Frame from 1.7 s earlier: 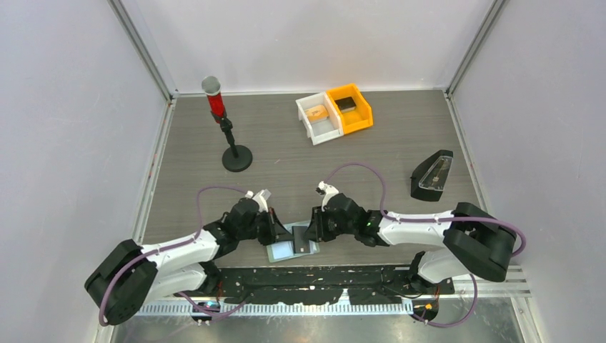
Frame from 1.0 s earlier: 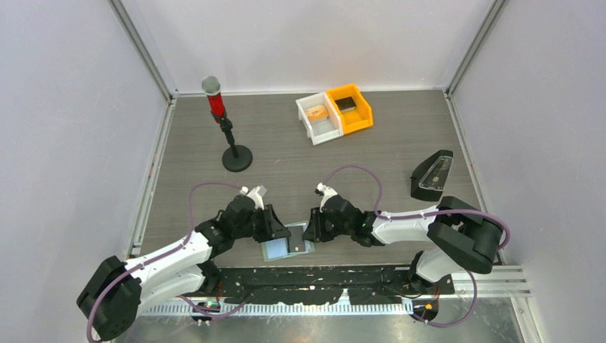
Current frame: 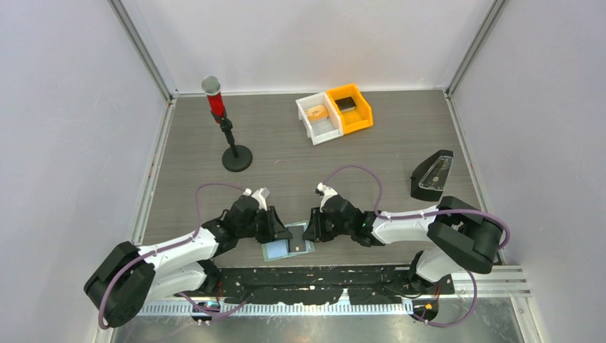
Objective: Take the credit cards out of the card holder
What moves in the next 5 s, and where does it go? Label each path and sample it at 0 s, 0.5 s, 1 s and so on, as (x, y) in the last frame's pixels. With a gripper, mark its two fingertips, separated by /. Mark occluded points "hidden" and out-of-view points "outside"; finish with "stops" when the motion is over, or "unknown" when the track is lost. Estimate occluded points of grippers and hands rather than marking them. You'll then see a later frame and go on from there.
robot's right gripper: (303, 236)/(308, 235) (303, 236)/(308, 235) (303, 236)/(308, 235) (303, 236)/(307, 235) (303, 236)/(306, 235) (305, 235)/(308, 234) (307, 235)/(311, 234) (308, 236)/(313, 235) (307, 234)/(311, 233) (311, 228)/(315, 228) (315, 225)/(318, 225)

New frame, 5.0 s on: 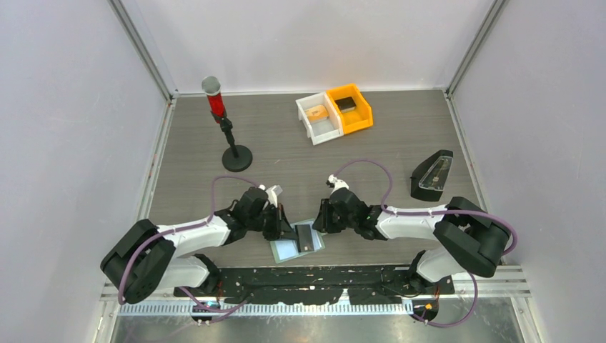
first black credit card: (304, 238) (299, 236) (294, 235) (293, 234) (298, 237) (301, 238) (302, 237) (302, 232) (308, 193) (337, 128) (344, 95)
robot's left gripper: (297, 237)/(297, 237) (295, 238)/(295, 238) (287, 235)/(287, 235) (284, 233)/(284, 233) (292, 238)/(292, 238) (293, 237)/(293, 237) (293, 237)/(294, 237) (291, 236)/(294, 236) (275, 228)/(291, 233) (254, 217)/(276, 221) (243, 215)/(267, 216)
robot's right gripper: (315, 225)/(318, 225) (315, 225)/(318, 225) (317, 222)/(321, 222) (315, 217)/(322, 213) (306, 223)/(310, 213) (308, 230)/(311, 220) (307, 228)/(308, 221) (305, 221)/(305, 221) (313, 184)/(314, 184) (347, 118)/(348, 118) (351, 88)/(351, 89)

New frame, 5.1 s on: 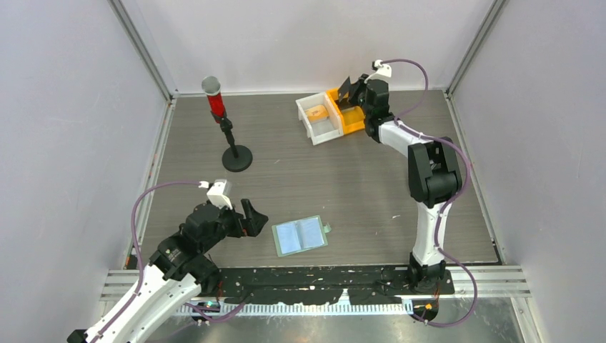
first black credit card: (344, 88) (351, 88) (347, 94) stops
robot's left gripper: (243, 215)/(267, 216) (244, 217)/(268, 217) (247, 216)/(270, 215) (248, 215)/(271, 214) (251, 215)/(273, 212) (252, 216)/(273, 213) (256, 219)/(277, 215) (259, 218)/(279, 215) stops
robot's right gripper: (351, 87)/(351, 87) (356, 87)/(357, 88) (350, 94)/(350, 95) (348, 100)/(348, 100) (348, 95)/(351, 97) (346, 96)/(354, 99) (342, 98)/(348, 100) (345, 97)/(346, 98) (353, 95)/(354, 95) (352, 94)/(356, 96) (351, 83)/(358, 86)

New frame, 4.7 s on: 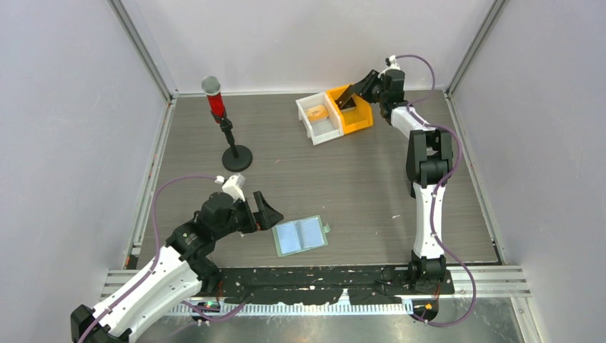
robot's left gripper: (262, 218)/(282, 215) (261, 216)/(281, 213) (258, 221)/(281, 219) (265, 231)/(284, 228) (270, 236)/(283, 233) (278, 237)/(283, 236) stops
robot's right gripper: (352, 88)/(356, 90) (351, 88)/(358, 91) (352, 115)/(359, 119) (322, 191)/(331, 190) (309, 221)/(321, 218) (307, 225)/(319, 222) (312, 226)/(326, 223) (310, 228)/(323, 224) (304, 232)/(317, 228) (290, 234)/(301, 231) (304, 225)/(317, 221)

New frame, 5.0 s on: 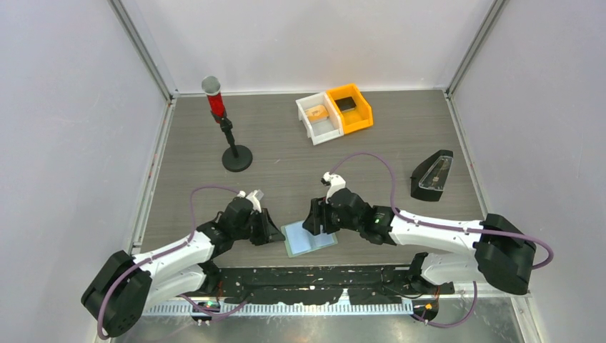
robot's left gripper: (282, 237)/(284, 237) (282, 239)/(285, 238) (283, 240)/(285, 239) (285, 239)/(287, 239) (286, 240)/(288, 239) (284, 241)/(286, 240) (277, 243)/(280, 242) (273, 242)/(278, 241) (273, 241)/(278, 240) (266, 235)/(273, 233) (279, 238)/(282, 237)
robot's right gripper: (304, 225)/(318, 221) (312, 226)/(328, 222) (313, 228)/(330, 223) (309, 229)/(325, 224) (302, 232)/(316, 229) (298, 230)/(311, 227) (301, 231)/(314, 228) (295, 231)/(306, 229) (286, 236)/(296, 234) (285, 234)/(294, 232) (289, 237)/(297, 234)

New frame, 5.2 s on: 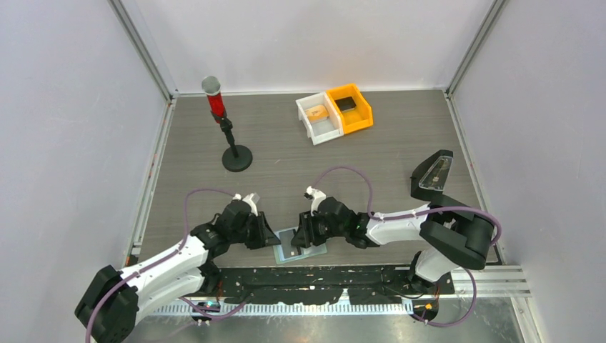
green card holder: (300, 243) (299, 243) (300, 242) (302, 239) (307, 237) (312, 236) stops
second black credit card: (289, 244) (288, 244) (294, 241) (301, 236) (310, 232) stops
robot's left gripper: (277, 242)/(280, 241) (276, 242)/(278, 241) (275, 242)/(278, 241) (276, 242)/(279, 241) (276, 236)/(283, 235) (277, 233)/(286, 231) (285, 233)/(290, 232) (301, 232)/(302, 231) stops
robot's right gripper: (292, 242)/(299, 239) (294, 242)/(299, 240) (300, 236)/(301, 236) (310, 233)/(310, 233) (316, 227)/(317, 227) (325, 218)/(326, 218) (323, 226)/(327, 225) (315, 223)/(322, 221) (316, 221)/(323, 218) (313, 224)/(321, 221) (310, 224)/(316, 222)

